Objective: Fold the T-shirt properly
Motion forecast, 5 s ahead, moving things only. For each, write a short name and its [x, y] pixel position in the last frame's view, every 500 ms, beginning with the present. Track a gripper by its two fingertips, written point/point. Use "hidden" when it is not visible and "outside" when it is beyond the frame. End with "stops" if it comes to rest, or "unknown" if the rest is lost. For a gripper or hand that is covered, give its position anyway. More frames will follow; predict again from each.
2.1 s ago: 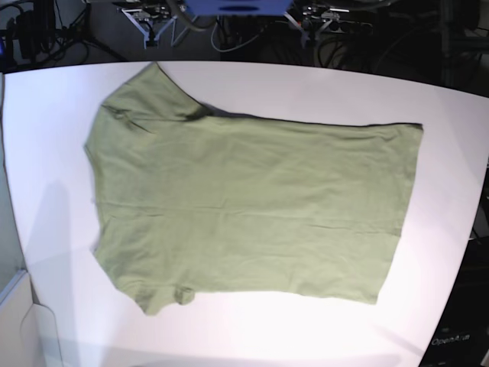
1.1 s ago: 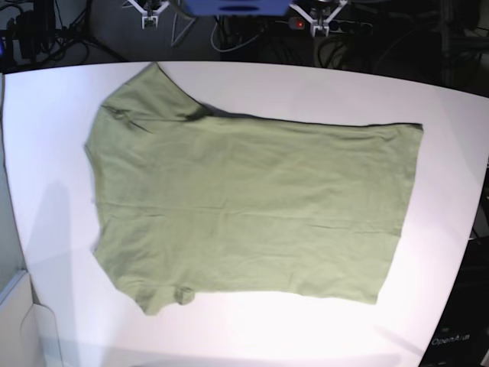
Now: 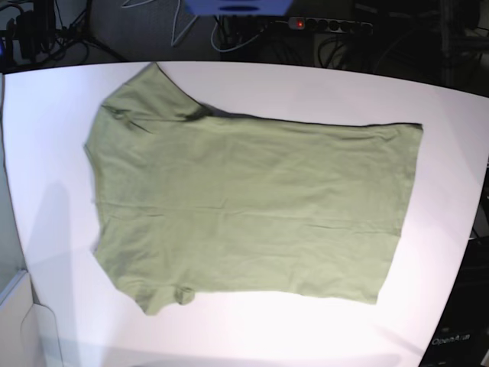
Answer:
robot's left gripper: outside outside [366, 8]/[366, 8] [387, 50]/[386, 50] [401, 83]/[400, 83] [410, 92]/[399, 93] [411, 98]/[400, 99] [425, 96]/[415, 97] [434, 95]/[424, 96] [434, 95]/[424, 96] [429, 109]/[419, 109]
robot's right gripper: outside outside [111, 10]/[110, 11] [104, 46]/[102, 46] [99, 89]/[97, 90] [126, 90]/[101, 93] [142, 81]/[114, 80] [141, 94]/[119, 89] [143, 89]/[122, 82] [150, 90]/[141, 88] [144, 92]/[143, 91]

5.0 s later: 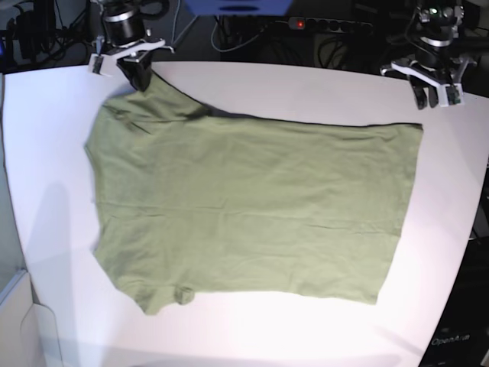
green T-shirt: [240, 200] [240, 201] [240, 201] [240, 202] [240, 202] [241, 203] [243, 208] [245, 219] [245, 231] [244, 236] [243, 239]
robot's left gripper: [429, 109]/[419, 109] [436, 134]/[413, 135] [430, 125]/[409, 127] [423, 138]/[403, 141] [410, 145]/[409, 145] [411, 143]/[410, 143] [418, 158]/[417, 158] [412, 185]/[411, 186] [421, 212]/[420, 212] [406, 231]/[405, 232] [411, 242]/[409, 242]
robot's right gripper: [144, 92]/[143, 91] [141, 97]/[140, 97] [143, 99]/[142, 98] [144, 102]/[143, 102] [141, 102]/[140, 102] [136, 118]/[134, 118] [136, 151]/[135, 151] [141, 192]/[139, 192] [122, 227]/[121, 227] [121, 237]/[120, 236] [118, 248]/[117, 247]

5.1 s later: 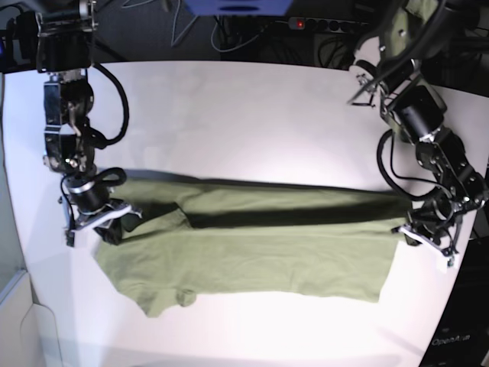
green T-shirt: [243, 239] [242, 239] [240, 238] [239, 238] [239, 238] [240, 233] [244, 220] [242, 177] [242, 154] [245, 146] [251, 143]
robot's left gripper: [411, 242]/[409, 242] [423, 250]/[403, 254] [421, 237]/[401, 240] [408, 275]/[388, 276] [352, 237]/[352, 237] [355, 230]/[354, 230] [366, 201]/[365, 201] [368, 155]/[367, 155] [368, 130]/[367, 130] [371, 124]/[370, 124] [385, 125]/[384, 125]
robot's right gripper: [118, 245]/[117, 245] [121, 247]/[117, 246] [140, 240]/[112, 233] [138, 275]/[109, 273] [137, 234]/[137, 234] [135, 220]/[135, 220] [138, 199]/[137, 199] [129, 149]/[128, 149] [129, 122]/[129, 122] [128, 124]/[127, 124] [120, 147]/[119, 147]

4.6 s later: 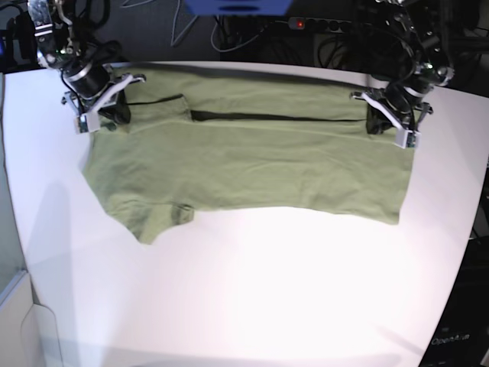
robot's left gripper: [374, 123]/[373, 123] [387, 129]/[386, 129] [396, 158]/[394, 158] [427, 192]/[406, 189] [429, 198]/[410, 195] [429, 197]/[410, 194] [437, 204]/[419, 202] [420, 208]/[394, 207] [418, 212]/[393, 214] [412, 214]/[389, 218] [400, 213]/[398, 213]
robot's right gripper: [129, 126]/[128, 126] [120, 151]/[119, 151] [117, 189]/[115, 189] [151, 236]/[123, 243] [175, 233]/[149, 241] [168, 235]/[161, 236] [164, 232]/[163, 233] stops

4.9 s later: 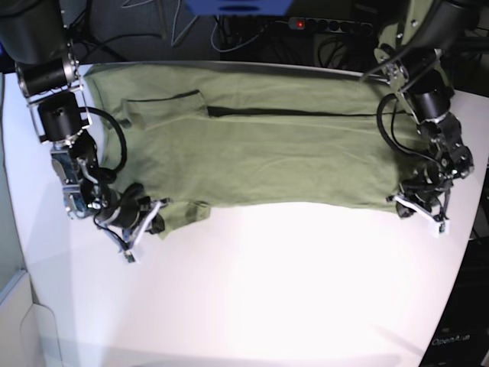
green T-shirt: [254, 142] [254, 142] [254, 140] [254, 131] [254, 122] [255, 118] [257, 113] [259, 109] [261, 106] [262, 106] [269, 109]
robot's left gripper: [400, 213]/[398, 213] [405, 207]/[403, 207] [407, 211]/[406, 212] [412, 207]/[410, 207] [410, 181]/[409, 181] [408, 163]/[406, 163] [411, 166]/[409, 165] [425, 161]/[423, 161] [430, 154]/[428, 154] [429, 146]/[427, 146] [434, 176]/[433, 176]
robot's right gripper: [164, 232]/[163, 232] [160, 240]/[160, 240] [150, 228]/[149, 229] [143, 204]/[142, 204] [125, 173]/[123, 173] [130, 135]/[128, 136] [144, 112]/[142, 113] [149, 99]/[147, 99] [139, 91]/[137, 91] [139, 91]/[138, 91] [139, 97]/[138, 97]

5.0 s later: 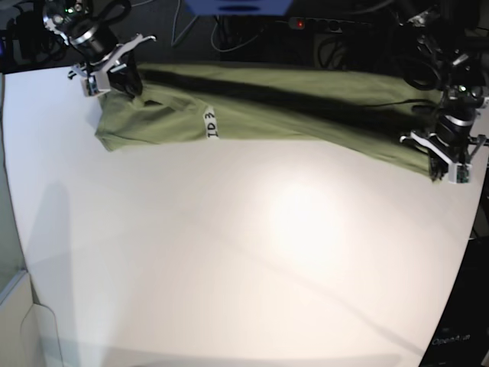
green T-shirt: [269, 109] [264, 107] [259, 106] [259, 106] [258, 106] [257, 112] [251, 132] [239, 157] [239, 157] stops
robot's left gripper: [436, 176]/[434, 176] [425, 157]/[423, 157] [427, 142]/[425, 142] [423, 130]/[421, 129] [430, 123]/[402, 120] [422, 126]/[395, 126] [412, 147]/[385, 148] [394, 163]/[366, 161] [410, 153]/[375, 153] [406, 153]/[373, 154] [387, 158]/[383, 158]
robot's right gripper: [139, 97]/[138, 98] [139, 99]/[138, 100] [139, 105]/[137, 105] [138, 112]/[137, 113] [138, 115]/[137, 115] [138, 116]/[137, 116] [132, 135]/[131, 135] [113, 167]/[111, 167] stops

